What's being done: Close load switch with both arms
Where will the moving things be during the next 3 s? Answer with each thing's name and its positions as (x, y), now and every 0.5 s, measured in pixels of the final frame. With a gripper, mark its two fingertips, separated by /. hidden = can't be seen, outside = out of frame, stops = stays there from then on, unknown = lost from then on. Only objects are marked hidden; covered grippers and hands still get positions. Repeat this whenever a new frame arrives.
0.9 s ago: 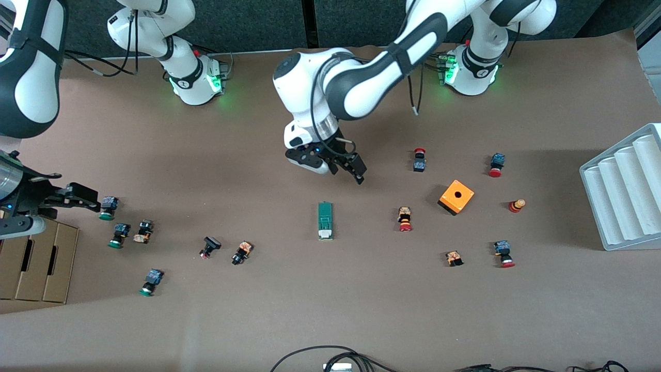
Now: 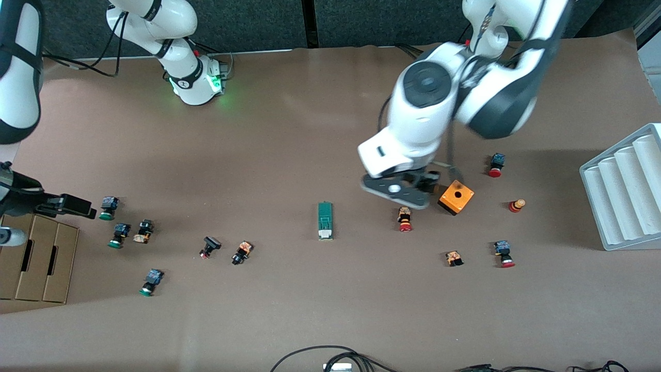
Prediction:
robot's left gripper: (379, 182)/(415, 194) (427, 177)/(468, 185) (486, 174)/(530, 180) (534, 170)/(577, 169) (539, 167)/(580, 165) (538, 153)/(579, 151) (540, 154)/(582, 152)
robot's right gripper: (59, 214)/(94, 215) (55, 208)/(91, 210) (50, 191)/(87, 192) (52, 191)/(89, 191) (49, 176)/(88, 176) (54, 178)/(93, 178) (62, 183)/(99, 183)

